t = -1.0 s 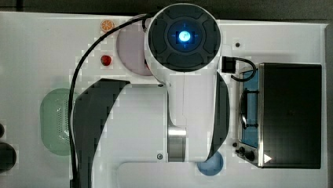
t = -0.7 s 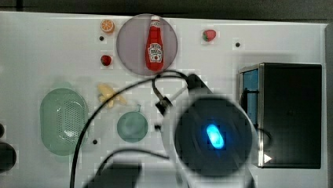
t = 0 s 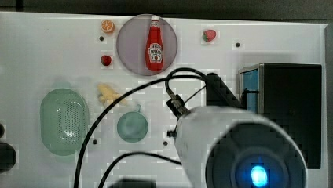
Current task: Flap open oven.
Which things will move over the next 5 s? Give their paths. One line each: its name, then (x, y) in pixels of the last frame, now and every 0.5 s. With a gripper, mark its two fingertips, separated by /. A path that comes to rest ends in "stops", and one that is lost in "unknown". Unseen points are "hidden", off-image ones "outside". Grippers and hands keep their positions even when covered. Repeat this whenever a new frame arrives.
blue oven door with black handle: (250, 109) (250, 109) (250, 109) (250, 109) (250, 109) (250, 109) (250, 109) (246, 108) (233, 107) (225, 107) (221, 107)
gripper: (197, 134)/(182, 114) (196, 137)/(189, 127) (235, 134)/(225, 129) (263, 122)/(251, 119) (273, 117)/(262, 115) (259, 117)/(250, 116) (259, 115)/(251, 114) (253, 112)/(244, 111) (229, 109)/(221, 109) (211, 109)/(204, 109) (202, 112)/(196, 113)

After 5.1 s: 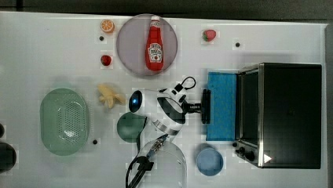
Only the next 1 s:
gripper: (201, 110)/(195, 110) (191, 97)/(185, 96) (176, 81)/(169, 75)

